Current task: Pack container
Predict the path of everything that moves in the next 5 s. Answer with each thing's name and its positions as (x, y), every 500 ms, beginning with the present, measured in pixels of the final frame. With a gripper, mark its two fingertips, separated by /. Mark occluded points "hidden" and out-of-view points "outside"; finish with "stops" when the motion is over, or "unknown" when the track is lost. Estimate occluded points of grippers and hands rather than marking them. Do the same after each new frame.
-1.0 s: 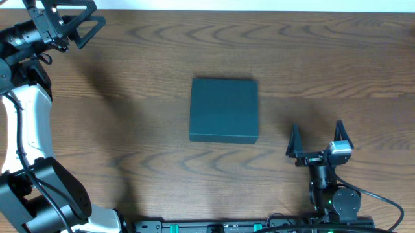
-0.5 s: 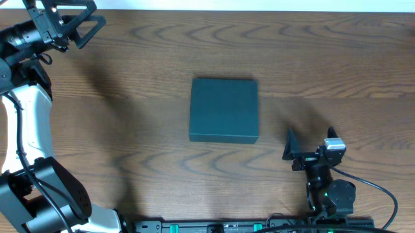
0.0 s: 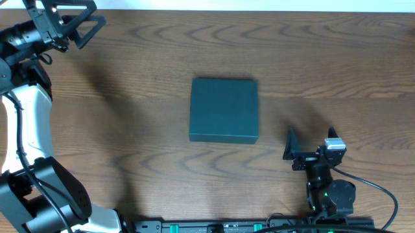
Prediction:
robot's left gripper: (101, 16)/(91, 4) (101, 16)/(91, 4) (101, 16)/(91, 4) (99, 16)/(89, 4) (90, 3)/outside (90, 1)/outside (65, 13)/(104, 7) (37, 74)/(85, 61) (19, 94)/(70, 79) (24, 104)/(73, 90) (54, 127)/(95, 117)

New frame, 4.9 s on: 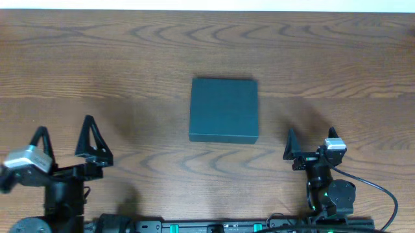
robot's left gripper: (47, 127)/(90, 117) (77, 122)/(112, 112) (85, 127)/(118, 118) (84, 132)/(115, 122) (88, 134)/(119, 124) (93, 136)/(123, 127) (101, 133)/(134, 130) stops

